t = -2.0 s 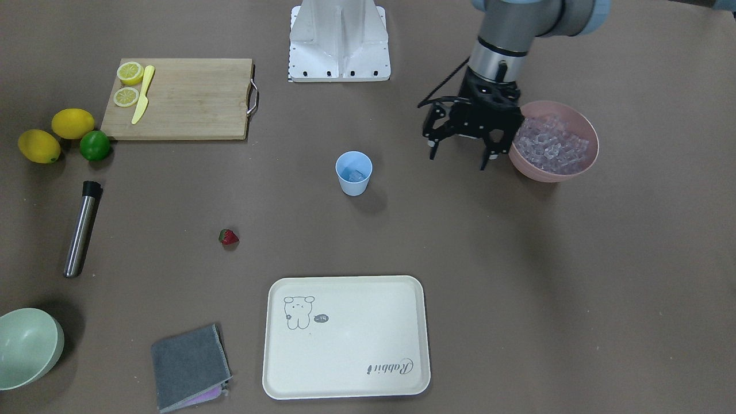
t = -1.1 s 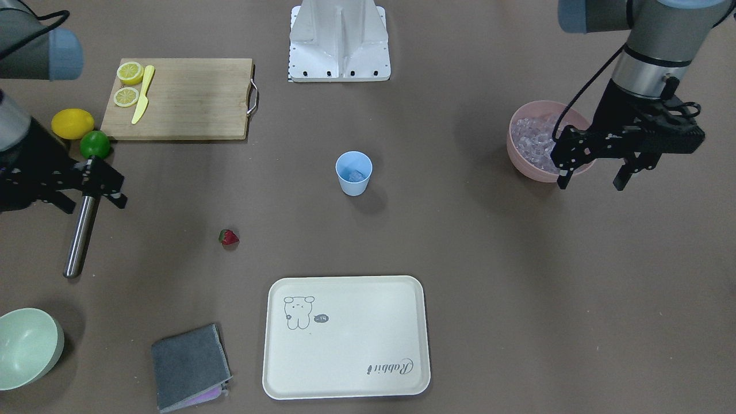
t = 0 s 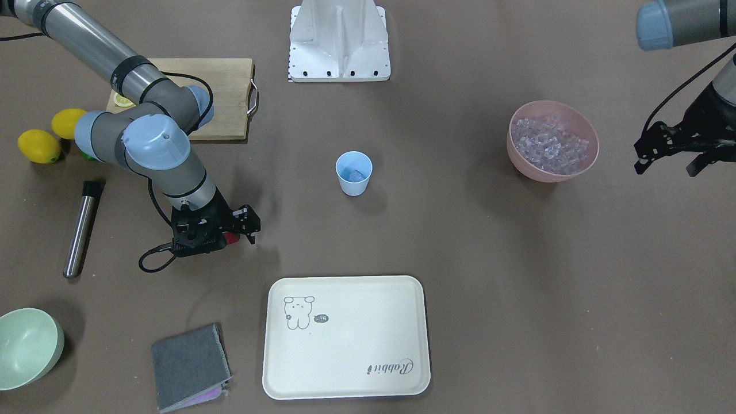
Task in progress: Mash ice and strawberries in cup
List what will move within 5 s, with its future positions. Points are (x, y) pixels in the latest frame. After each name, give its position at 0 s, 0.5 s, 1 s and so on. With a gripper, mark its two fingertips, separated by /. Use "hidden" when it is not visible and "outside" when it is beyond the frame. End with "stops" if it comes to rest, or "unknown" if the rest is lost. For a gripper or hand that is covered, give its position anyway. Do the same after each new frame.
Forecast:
red strawberry: (228, 237) (228, 237) (228, 237) (228, 237) (228, 237) (228, 237) (228, 237) (228, 237) (231, 238) (246, 229) (283, 207)
robot's right gripper: (252, 240)/(211, 249) (254, 242)/(213, 250) (252, 232)/(211, 241) (248, 224)/(209, 232) (250, 228)/(211, 235) (248, 230)/(211, 237) (249, 231)/(214, 238) (245, 234)/(217, 239) (240, 238)/(222, 241) (250, 236)/(233, 240) (303, 203)/(286, 208)

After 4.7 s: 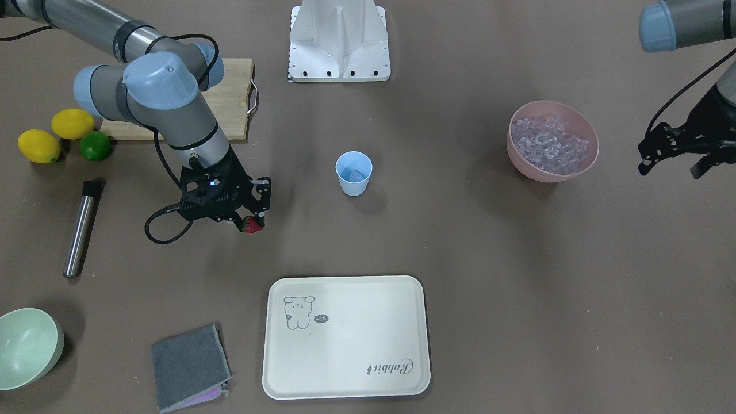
red strawberry: (252, 225) (297, 198) (342, 171) (352, 167) (348, 171) stops
robot's left gripper: (692, 176)/(642, 172) (693, 177)/(643, 173) (695, 178)/(645, 174) (696, 178)/(646, 174) (724, 175)/(672, 170) outside outside stops
robot's right gripper: (258, 228)/(241, 232) (328, 191)/(311, 195) (362, 166)/(347, 171) (364, 163)/(346, 169) (352, 158)/(309, 168) (251, 167)/(198, 171) (114, 190)/(57, 196) (96, 237)/(44, 243) (91, 259)/(42, 265) (88, 264)/(41, 271) (94, 264)/(50, 270)

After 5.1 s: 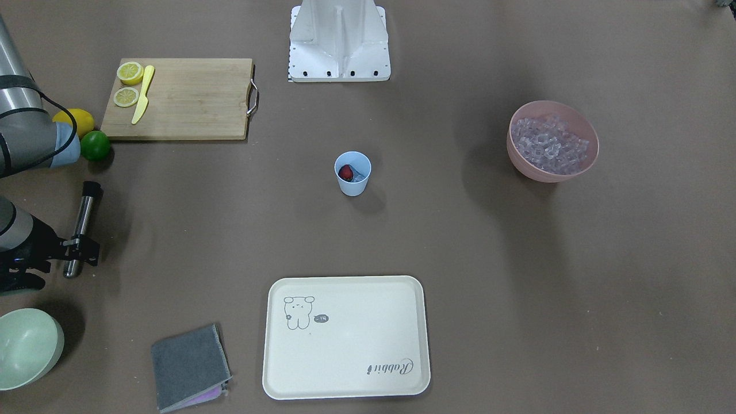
steel muddler with black tip: (83, 229) (83, 229) (83, 229) (82, 229) (83, 229) (109, 222) (180, 195) (255, 166) (309, 147) (328, 147) (348, 146)
robot's right gripper: (95, 263)/(51, 270) (94, 260)/(51, 265) (95, 258)/(61, 262) (93, 260)/(80, 261) (90, 261)/(77, 264) (115, 259)/(99, 264) (157, 224)/(141, 231) (270, 175)/(255, 186) (337, 132)/(325, 145) (351, 133)/(340, 147) (369, 133)/(360, 147)

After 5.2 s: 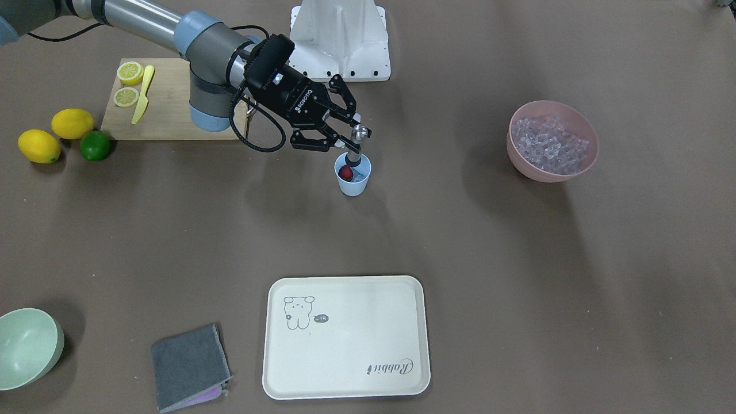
steel muddler with black tip: (357, 146) (356, 151) (354, 155) (351, 157) (370, 146) (373, 145) (377, 144) (371, 155) (368, 163) (371, 157) (372, 154)
robot's right gripper: (371, 135)/(362, 149) (370, 143)/(361, 156) (370, 148)/(362, 160) (370, 154)/(362, 166) (388, 142)/(380, 155) (399, 131)/(391, 145) (397, 141)/(388, 155) (391, 157)/(382, 170) (385, 165)/(376, 177) (382, 168)/(373, 179) (394, 150)/(384, 163)

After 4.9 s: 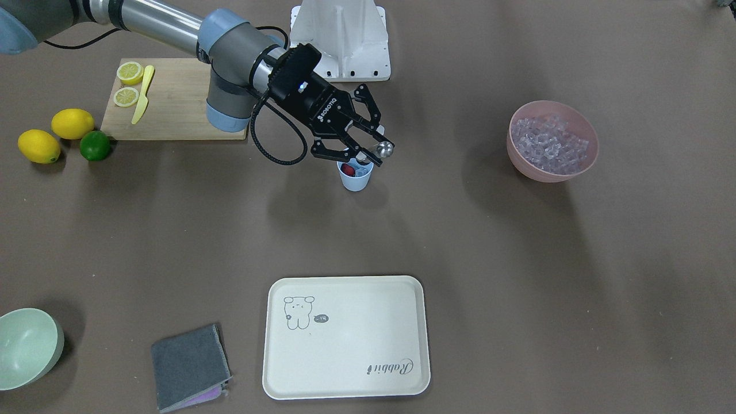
steel muddler with black tip: (374, 153) (361, 161) (205, 206) (47, 243) (28, 218) (44, 221) (60, 225) (73, 228) (76, 229) stops
robot's right gripper: (393, 153)/(383, 166) (377, 162)/(363, 176) (211, 269)/(193, 278) (59, 284)/(41, 287) (34, 255)/(18, 256) (43, 263)/(28, 263) (64, 263)/(49, 264) (78, 262)/(64, 262) (87, 260)/(51, 260) (31, 246)/outside outside

